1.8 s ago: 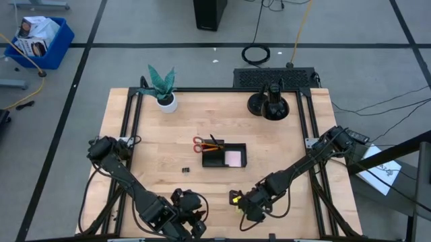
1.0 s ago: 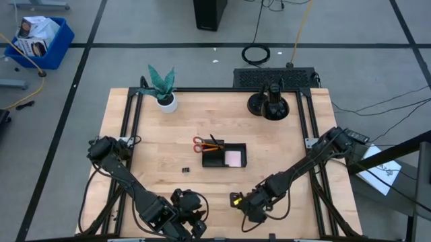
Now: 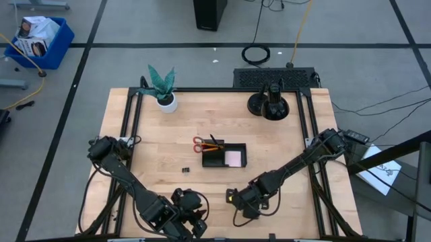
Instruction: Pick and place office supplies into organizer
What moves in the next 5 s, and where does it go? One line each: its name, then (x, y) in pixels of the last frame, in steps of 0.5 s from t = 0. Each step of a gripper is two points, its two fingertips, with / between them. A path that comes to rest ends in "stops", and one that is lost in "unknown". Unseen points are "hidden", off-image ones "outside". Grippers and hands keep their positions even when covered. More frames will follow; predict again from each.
robot's left gripper: (203, 206)/(207, 211) (203, 206)/(207, 211) (203, 206)/(207, 211) (203, 206)/(207, 211) (203, 206)/(207, 211) (203, 206)/(207, 211) (203, 206)/(207, 211) (203, 205)/(206, 211) (196, 200)/(200, 205) (183, 199)/(187, 203) (165, 197)/(169, 201)
robot's right gripper: (244, 207)/(234, 205) (243, 211)/(233, 209) (243, 208)/(235, 206) (243, 207)/(237, 205) (241, 204)/(237, 202) (240, 203)/(237, 202) (238, 199)/(236, 198) (237, 197)/(236, 196) (233, 193)/(233, 193) (231, 191)/(231, 191) (221, 196)/(221, 196)

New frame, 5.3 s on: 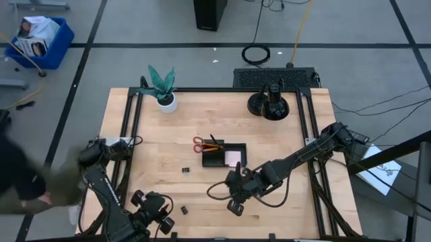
robot's left gripper: (163, 199)/(168, 204) (164, 199)/(168, 204) (165, 198)/(169, 203) (158, 199)/(162, 204) (148, 203)/(150, 209) (144, 206)/(146, 213) (152, 214)/(154, 220) (156, 213)/(158, 220) (153, 213)/(155, 219) (156, 209)/(159, 216) (160, 201)/(163, 208)
robot's right gripper: (230, 196)/(230, 196) (238, 202)/(238, 202) (229, 206)/(232, 205) (217, 205)/(217, 203) (208, 198)/(208, 196) (218, 206)/(219, 203) (238, 204)/(240, 200) (255, 191)/(257, 187) (246, 189)/(248, 186) (240, 193)/(241, 190) (225, 175)/(226, 171)

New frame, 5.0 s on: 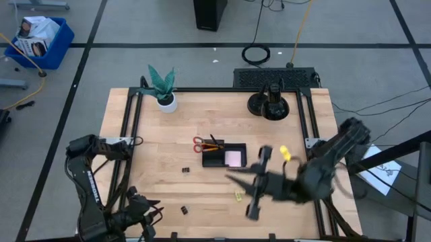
robot's left gripper: (160, 201)/(163, 208) (165, 201)/(168, 206) (169, 196)/(172, 201) (169, 195)/(173, 201) (169, 195)/(173, 201) (169, 195)/(173, 201) (169, 195)/(172, 201) stops
robot's right gripper: (225, 175)/(226, 171) (248, 147)/(248, 143) (259, 171)/(259, 168) (250, 190)/(251, 188) (248, 198)/(248, 196) (245, 196)/(245, 195) (248, 201)/(248, 201) (243, 201)/(243, 201) (236, 201)/(236, 201) (243, 195)/(243, 195) (239, 198)/(239, 198)

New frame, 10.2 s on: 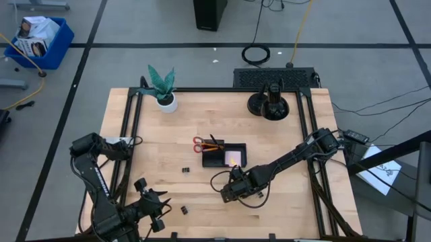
robot's right gripper: (232, 198)/(237, 197) (237, 199)/(242, 198) (242, 198)/(248, 196) (237, 196)/(242, 195) (234, 198)/(239, 197) (228, 200)/(234, 199) (229, 201)/(234, 200) (234, 198)/(240, 196) (242, 193)/(247, 191) (239, 188)/(244, 186) (246, 185)/(251, 183)

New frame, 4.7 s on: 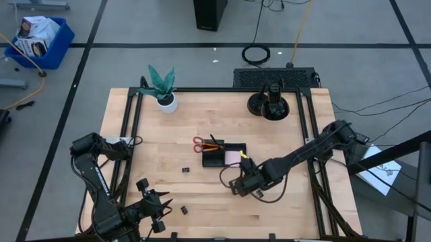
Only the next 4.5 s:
robot's right gripper: (240, 184)/(245, 183) (247, 188)/(252, 186) (246, 187)/(251, 185) (244, 185)/(249, 183) (244, 184)/(249, 182) (244, 186)/(252, 182) (244, 189)/(252, 186) (247, 187)/(252, 186) stops

